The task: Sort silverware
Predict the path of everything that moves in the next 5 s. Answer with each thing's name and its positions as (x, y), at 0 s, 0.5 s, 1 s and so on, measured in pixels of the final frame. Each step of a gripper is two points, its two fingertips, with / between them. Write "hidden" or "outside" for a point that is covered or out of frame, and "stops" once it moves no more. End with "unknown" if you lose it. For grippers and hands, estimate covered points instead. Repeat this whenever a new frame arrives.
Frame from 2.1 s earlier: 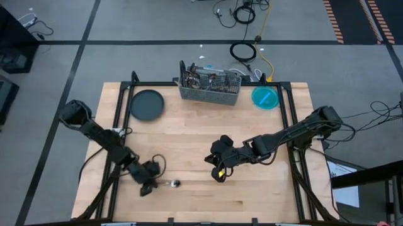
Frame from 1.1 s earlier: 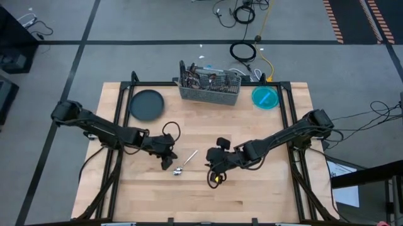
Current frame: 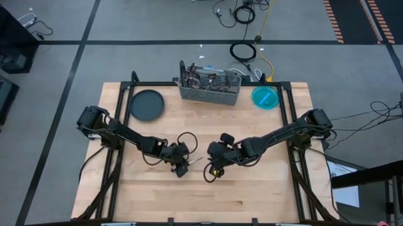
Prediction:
metal spoon: (188, 164) hidden hidden hidden (193, 96) (195, 97) hidden (215, 78) (211, 82) hidden hidden
robot's left gripper: (185, 165)/(185, 165) (197, 133)/(197, 133) (196, 81)/(196, 81) (193, 80)/(193, 80) (193, 80)/(193, 80) (196, 81)/(196, 81) (196, 81)/(196, 83) (192, 76)/(194, 80) (188, 85)/(190, 89) (187, 89)/(189, 92) (187, 90)/(189, 93)
robot's right gripper: (207, 158)/(210, 151) (214, 137)/(217, 132) (210, 121)/(215, 116) (203, 105)/(210, 96) (199, 96)/(204, 87) (196, 95)/(198, 91) (198, 88)/(198, 88) (219, 71)/(219, 71) (230, 69)/(230, 69) (218, 71)/(218, 71) (212, 74)/(212, 74)

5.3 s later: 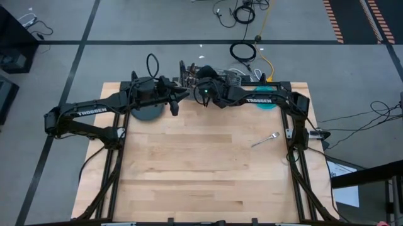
metal fork: (266, 139) (266, 139) (266, 139) (266, 139) hidden hidden hidden hidden hidden (224, 131) hidden
robot's left gripper: (187, 90)/(189, 93) (189, 95)/(190, 99) (190, 104)/(189, 109) (192, 107)/(191, 111) (192, 106)/(191, 110) (192, 106)/(191, 109) (191, 104)/(191, 108) (191, 104)/(191, 108) (191, 103)/(191, 107) (189, 99)/(190, 102) (187, 101)/(189, 105)
robot's right gripper: (214, 73)/(211, 69) (241, 59)/(247, 51) (264, 126)/(269, 120) (274, 136)/(277, 130) (269, 142)/(273, 136) (274, 142)/(280, 138) (263, 139)/(270, 139) (255, 132)/(261, 134) (225, 137)/(230, 135) (229, 123)/(229, 116) (235, 123)/(234, 117)

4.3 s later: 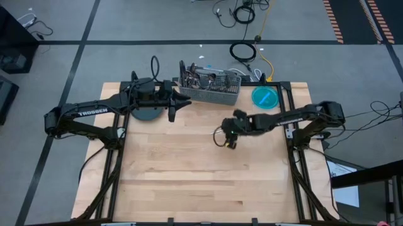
metal fork: (224, 131) hidden hidden hidden hidden hidden hidden hidden hidden (222, 84) (222, 84)
robot's left gripper: (190, 98)/(191, 102) (188, 102)/(189, 105) (187, 100)/(188, 104) (187, 100)/(188, 104) (187, 100)/(189, 103) (187, 100)/(189, 103) (187, 100)/(189, 103) (187, 100)/(189, 104) (187, 93)/(188, 97) (130, 78)/(129, 84) (111, 95)/(109, 100)
robot's right gripper: (223, 134)/(225, 129) (236, 120)/(235, 114) (235, 130)/(233, 125) (235, 126)/(235, 125) (238, 90)/(238, 90) (238, 59)/(238, 59) (230, 64)/(230, 64) (225, 70)/(225, 69) (224, 71)/(221, 67) (269, 80)/(272, 74) (274, 100)/(275, 95)

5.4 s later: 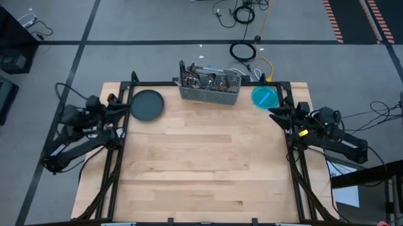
robot's left gripper: (131, 105)/(130, 109) (142, 115)/(140, 119) (154, 125)/(152, 128) (158, 124)/(157, 128) (157, 116)/(157, 119) stops
robot's right gripper: (269, 114)/(268, 109) (262, 125)/(260, 120) (256, 130)/(255, 125) stops

